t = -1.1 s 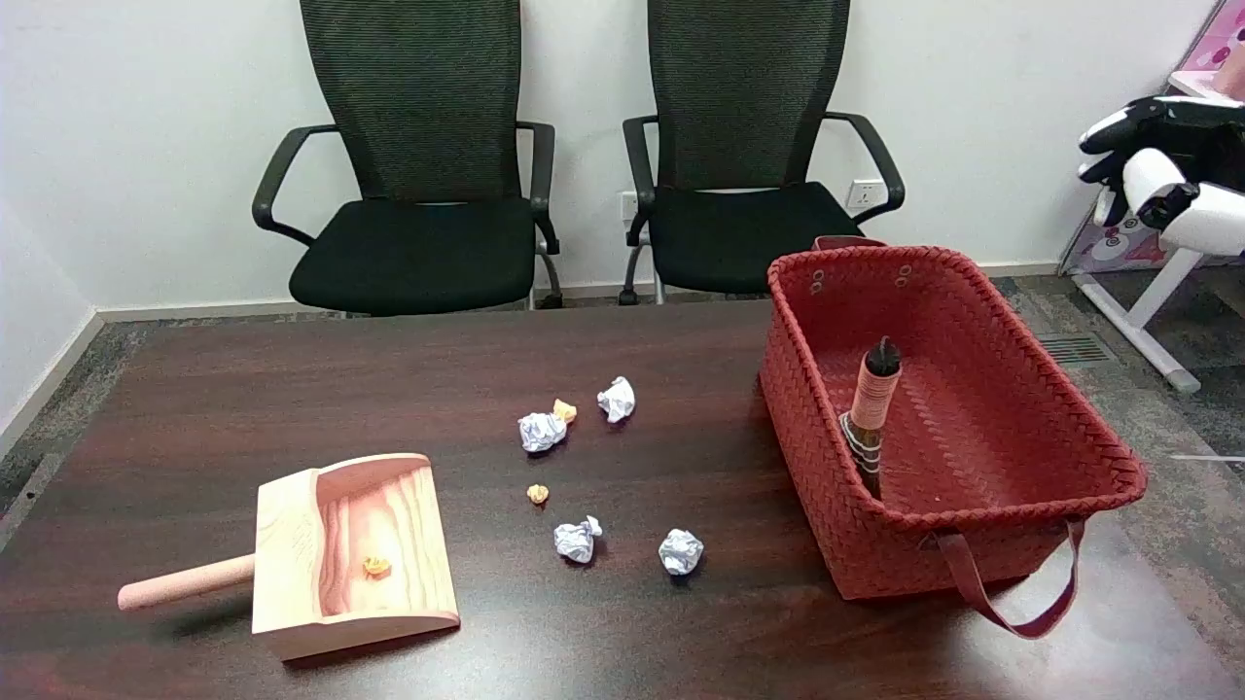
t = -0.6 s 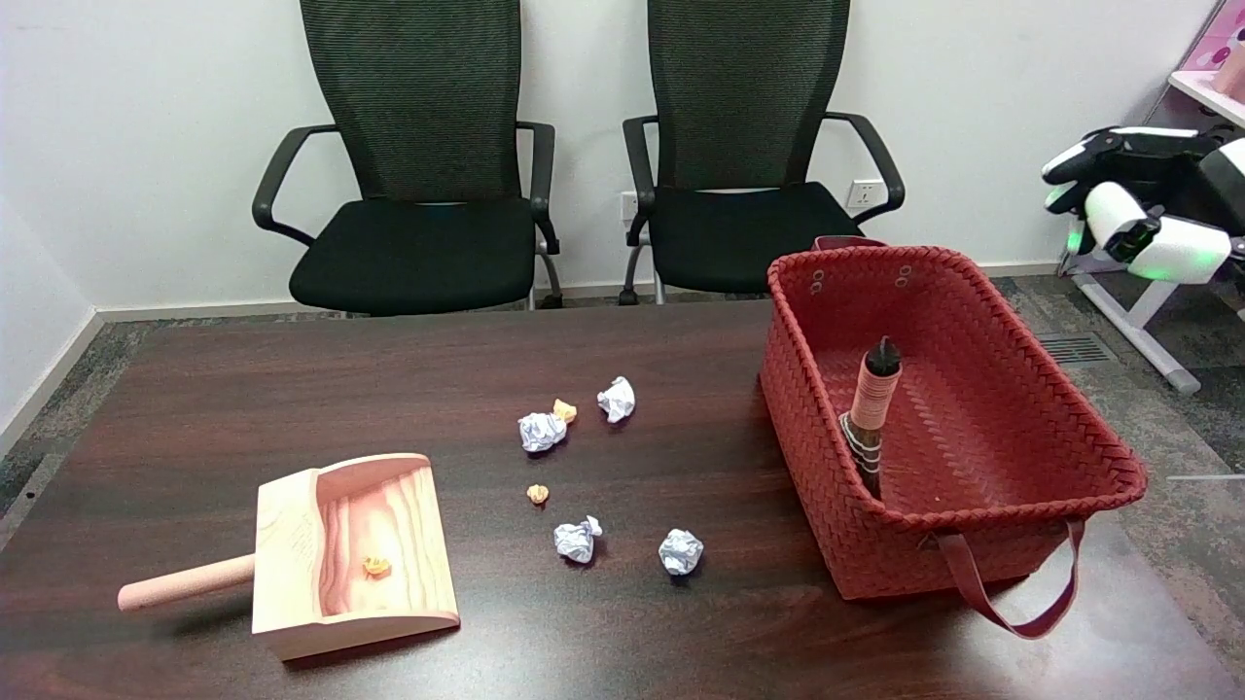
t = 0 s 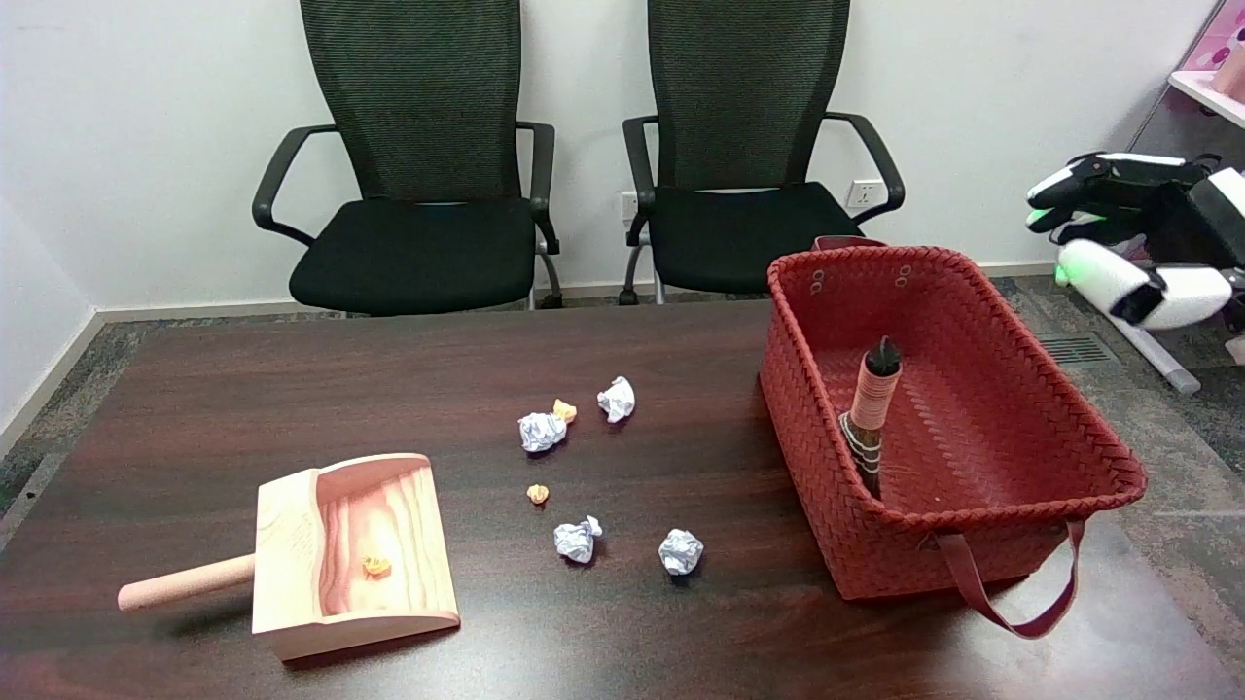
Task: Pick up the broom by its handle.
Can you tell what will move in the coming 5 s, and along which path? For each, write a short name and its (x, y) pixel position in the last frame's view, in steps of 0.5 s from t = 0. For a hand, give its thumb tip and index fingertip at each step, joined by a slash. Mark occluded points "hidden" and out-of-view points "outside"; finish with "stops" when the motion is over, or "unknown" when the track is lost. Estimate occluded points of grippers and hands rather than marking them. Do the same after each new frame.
black and white robot hand: (1062, 272)/(1027, 196) (1051, 354)/(992, 220) (974, 435)/(892, 281) (917, 442)/(834, 284) (877, 430)/(801, 274) (846, 413)/(785, 272) (819, 414)/(769, 285) (804, 400)/(774, 360) (800, 387)/(781, 356) (802, 388)/(763, 293) (804, 398)/(763, 289)

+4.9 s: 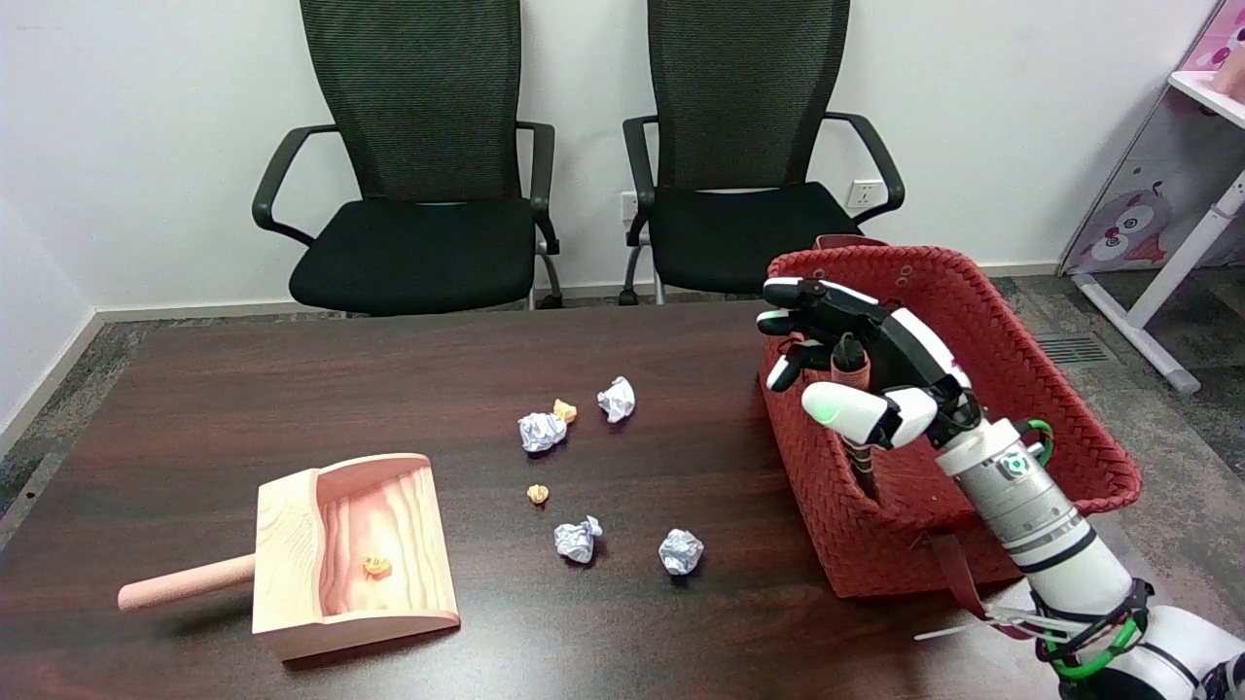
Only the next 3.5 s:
small hand broom: (856, 436) (856, 436) (861, 440) (870, 439) (867, 413) (876, 366) (901, 292) (936, 202)
black and white robot hand: (803, 397)/(763, 288) (809, 407)/(766, 302) (808, 408)/(778, 329) (803, 390)/(822, 364) (794, 340)/(819, 331) (805, 270)/(833, 262) (832, 178)/(863, 172) (883, 66)/(916, 66)

